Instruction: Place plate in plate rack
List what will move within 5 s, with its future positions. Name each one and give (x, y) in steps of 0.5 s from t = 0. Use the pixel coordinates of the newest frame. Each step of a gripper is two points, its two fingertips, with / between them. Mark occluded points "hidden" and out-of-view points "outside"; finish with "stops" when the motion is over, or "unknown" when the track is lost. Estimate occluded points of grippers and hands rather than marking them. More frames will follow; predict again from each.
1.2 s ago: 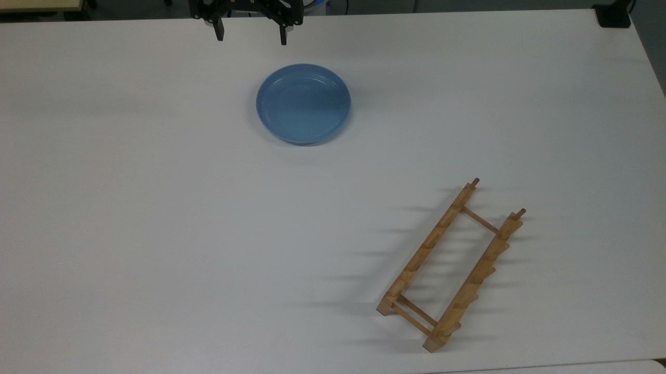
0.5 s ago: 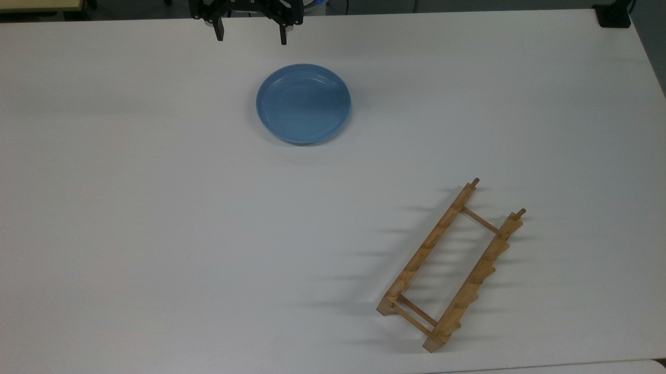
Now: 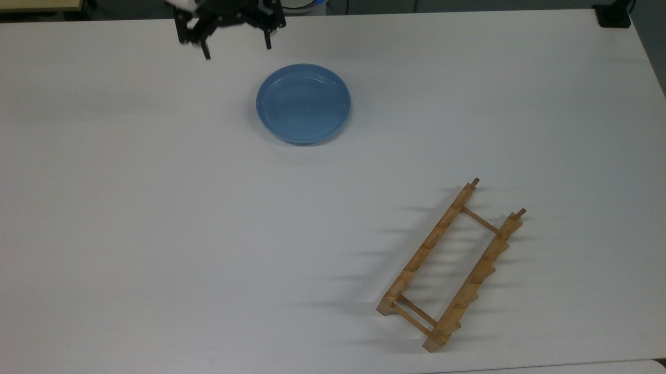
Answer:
blue plate: (304, 104) (304, 104) (304, 104) (306, 105) (309, 106) (359, 120) (438, 163) (473, 205) (472, 230) (473, 234) (467, 234)
gripper: (211, 58)/(266, 49) (228, 116)/(262, 100) (251, 134)/(271, 121) (261, 131)/(266, 128) (258, 123)/(260, 122) (294, 112)/(297, 112) (370, 134)/(373, 134) (416, 169)/(419, 170) (409, 195)/(412, 196) (419, 204)/(423, 205) (405, 194)/(442, 207)

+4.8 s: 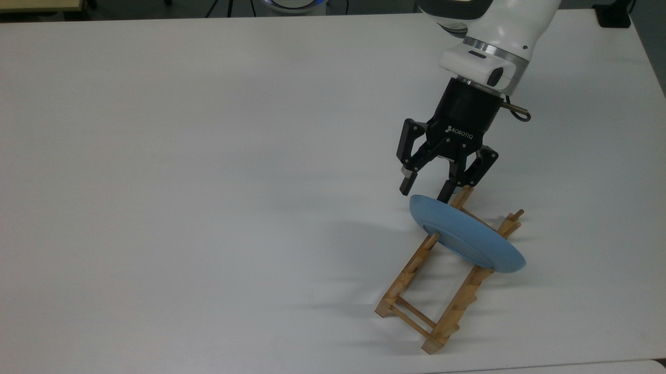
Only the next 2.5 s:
gripper: (406, 197)/(438, 208) (406, 171)/(459, 188) (366, 111)/(426, 122) (266, 47)/(327, 50) (229, 21)/(287, 23) (227, 22)/(285, 25)

